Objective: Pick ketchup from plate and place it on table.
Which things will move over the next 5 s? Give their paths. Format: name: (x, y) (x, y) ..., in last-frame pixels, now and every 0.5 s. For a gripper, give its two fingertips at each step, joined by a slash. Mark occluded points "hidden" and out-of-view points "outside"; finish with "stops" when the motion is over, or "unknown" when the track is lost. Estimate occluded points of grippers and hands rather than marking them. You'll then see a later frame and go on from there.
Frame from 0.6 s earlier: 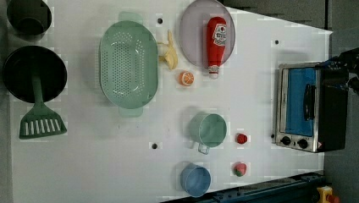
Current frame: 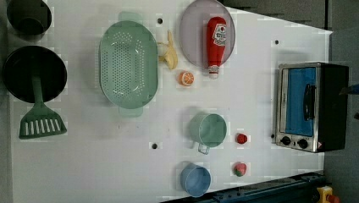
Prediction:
red ketchup bottle: (216, 44) (216, 44) (216, 44) (216, 44) (216, 44) (216, 44) (216, 44) (216, 44) (228, 44) (266, 41) (310, 53)
black robot gripper: (339, 93)/(355, 116) (305, 82)/(322, 100) (271, 71)/(289, 84) (240, 61)/(258, 70) (220, 55)/(238, 61) (212, 49)/(228, 54) (209, 45)/(223, 49) (210, 44)/(220, 47) (221, 43)/(233, 46) (260, 39)/(273, 44) (303, 50)/(319, 57)

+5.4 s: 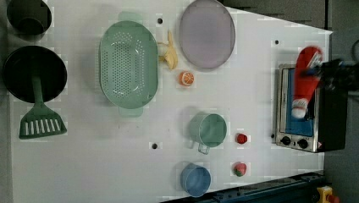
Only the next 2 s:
red ketchup bottle: (306, 79) (272, 101) (251, 107) (233, 111) (233, 115)
black robot gripper: (301, 73)/(316, 82) (266, 97)/(279, 105) (246, 105)/(259, 112) (239, 108)/(254, 118) (248, 108)/(266, 120)

